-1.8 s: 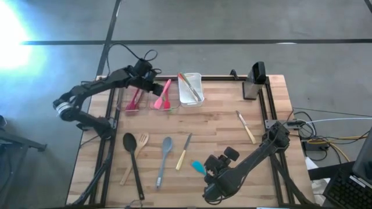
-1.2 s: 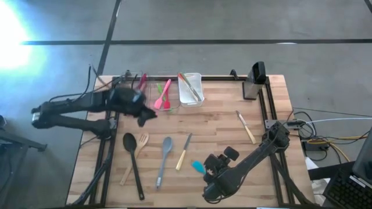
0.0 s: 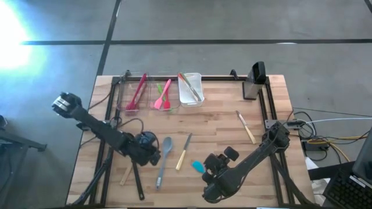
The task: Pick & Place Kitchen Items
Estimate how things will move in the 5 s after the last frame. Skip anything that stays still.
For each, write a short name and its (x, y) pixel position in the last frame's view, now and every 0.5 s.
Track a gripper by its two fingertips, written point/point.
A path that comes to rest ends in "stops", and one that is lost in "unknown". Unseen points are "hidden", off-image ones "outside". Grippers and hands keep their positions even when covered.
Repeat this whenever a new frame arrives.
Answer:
grey-blue serving spoon: (164, 161) (164, 161) (164, 161) (164, 161) (164, 161) (164, 161) (163, 161) (164, 161) (170, 157) (158, 105) (144, 66)
robot's left gripper: (157, 148)/(160, 152) (160, 156)/(163, 160) (155, 167)/(153, 173) (163, 159)/(158, 161) (163, 159)/(158, 159) (165, 161)/(159, 161) (165, 161)/(160, 161) (164, 161)/(163, 162) (171, 160)/(170, 161) (168, 105)/(168, 107) (145, 66)/(146, 67)

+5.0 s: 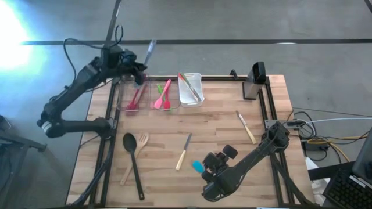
grey-blue serving spoon: (144, 66) (142, 72) (137, 81) (136, 85) (136, 89) (135, 91) stops
robot's left gripper: (145, 66)/(146, 67) (143, 71)/(144, 72) (137, 80)/(138, 81) (136, 86)/(137, 86) (136, 89)/(137, 89) (136, 91)/(137, 91) (135, 90)/(137, 91) (134, 89)/(138, 91) (132, 80)/(137, 83) (132, 71)/(135, 74) (128, 77)/(129, 82)

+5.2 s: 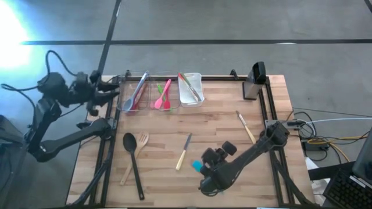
robot's left gripper: (129, 83)/(129, 89) (141, 92)/(141, 99) (149, 97)/(150, 103) (153, 104)/(154, 110) stops
robot's right gripper: (213, 152)/(216, 149) (220, 144)/(222, 141) (233, 128)/(236, 125) (248, 122)/(251, 121) (257, 128)/(260, 127) (260, 135)/(264, 134) (253, 140)/(258, 138) (253, 143)/(259, 139) (251, 143)/(257, 139) (250, 145)/(255, 140) (239, 145)/(244, 142)

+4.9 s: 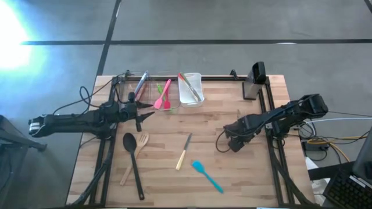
knife with cream handle: (243, 127) (240, 127) (241, 127) (240, 127) (238, 127) (236, 126) (236, 126) (234, 126) (233, 124) (224, 113) (217, 106)
robot's left gripper: (153, 105)/(154, 111) (153, 105)/(154, 112) (153, 105)/(154, 112) (153, 105)/(154, 112) (153, 105)/(154, 112) (153, 105)/(154, 112) (153, 106)/(154, 112) (155, 108)/(156, 114) (167, 110)/(168, 116) (185, 110)/(186, 115) (199, 103)/(200, 107)
robot's right gripper: (240, 146)/(244, 142) (236, 144)/(241, 142) (233, 142)/(239, 141) (232, 140)/(238, 140) (231, 136)/(238, 137) (235, 136)/(238, 136) (237, 137)/(239, 137) (237, 138)/(239, 138) (239, 137)/(241, 136) (232, 133)/(234, 132) (219, 117)/(221, 116)

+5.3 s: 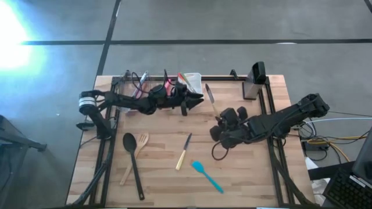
knife with cream handle: (213, 103) (212, 105) (210, 106) (210, 106) (210, 105) (210, 105) (213, 104) (212, 104) (206, 102) (197, 101) (194, 107)
robot's left gripper: (202, 96)/(203, 99) (205, 91)/(205, 95) (207, 86)/(208, 90) (209, 85)/(210, 88) (211, 89)/(211, 89) (210, 90)/(210, 92) (210, 91)/(210, 91) (210, 92)/(210, 92) (209, 95)/(209, 95) (201, 110)/(201, 110) (197, 121)/(197, 121)
robot's right gripper: (217, 117)/(218, 116) (215, 117)/(217, 115) (213, 118)/(215, 116) (212, 117)/(214, 116) (213, 117)/(215, 115) (215, 116)/(217, 114) (217, 115)/(219, 114) (218, 115)/(218, 115) (224, 117)/(224, 117) (228, 118)/(228, 118) (220, 119)/(220, 119)

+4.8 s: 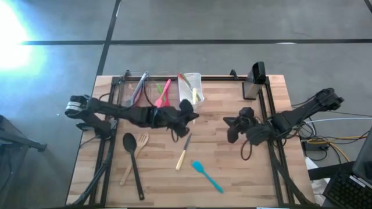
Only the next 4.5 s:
knife with cream handle: (195, 105) (193, 110) (195, 113) (196, 116) (196, 116) (195, 116) (195, 116) (196, 114) (199, 110) (202, 91)
robot's left gripper: (198, 115)/(198, 115) (195, 126)/(195, 126) (191, 135)/(191, 135) (194, 136)/(194, 136) (194, 136)/(194, 136) (193, 135)/(193, 135) (194, 136)/(194, 136) (194, 138)/(193, 137) (187, 125)/(185, 126) (172, 122)/(172, 127)
robot's right gripper: (224, 119)/(224, 119) (218, 116)/(218, 116) (215, 109)/(214, 107) (203, 109)/(204, 105) (194, 107)/(196, 102) (193, 105)/(193, 103) (193, 105)/(193, 104) (194, 105)/(194, 104) (196, 98)/(197, 97) (199, 81)/(199, 80)

